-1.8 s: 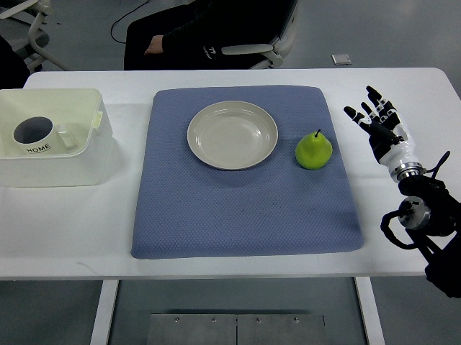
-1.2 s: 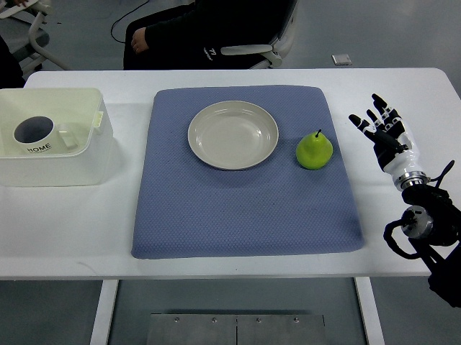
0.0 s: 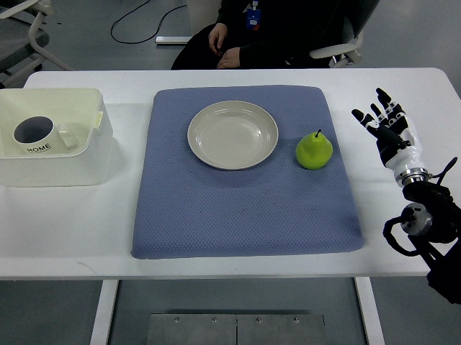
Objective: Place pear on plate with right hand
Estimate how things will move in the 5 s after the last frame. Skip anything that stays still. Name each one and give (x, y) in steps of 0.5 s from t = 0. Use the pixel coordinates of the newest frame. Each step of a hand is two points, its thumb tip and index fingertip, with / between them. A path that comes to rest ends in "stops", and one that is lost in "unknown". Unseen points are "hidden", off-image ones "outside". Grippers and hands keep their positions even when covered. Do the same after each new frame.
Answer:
green pear: (314, 151) (314, 151) (314, 151) (314, 151) (314, 151) (314, 151) (312, 151) (311, 152) (315, 151) (312, 148) (311, 129)
five-fingered robot hand: (354, 111)/(378, 89) (340, 119)/(364, 95) (326, 126)/(350, 101) (330, 123)/(353, 94) (335, 119)/(357, 87) (321, 131)/(341, 97) (306, 140)/(328, 107) (298, 148)/(320, 115) (296, 158)/(318, 126) (294, 153)/(316, 127) (294, 135)/(315, 110)

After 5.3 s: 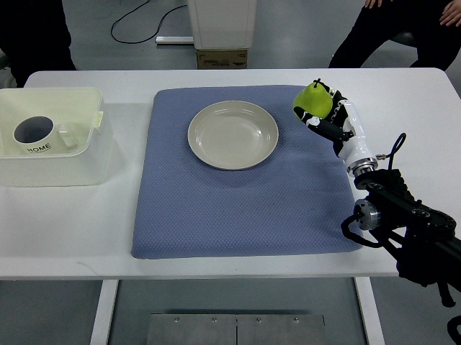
green pear: (313, 103) (281, 89) (267, 102) (252, 114) (242, 127) (241, 132) (240, 140) (236, 151) stops
five-fingered robot hand: (295, 109)/(316, 81) (263, 96)/(283, 66) (250, 110)/(266, 79) (236, 125)/(249, 93) (226, 138)/(238, 104) (225, 143)/(236, 111) (226, 146)/(237, 110) (224, 148)/(236, 108) (224, 147)/(235, 106) (238, 144)/(248, 103) (272, 130)/(285, 92)

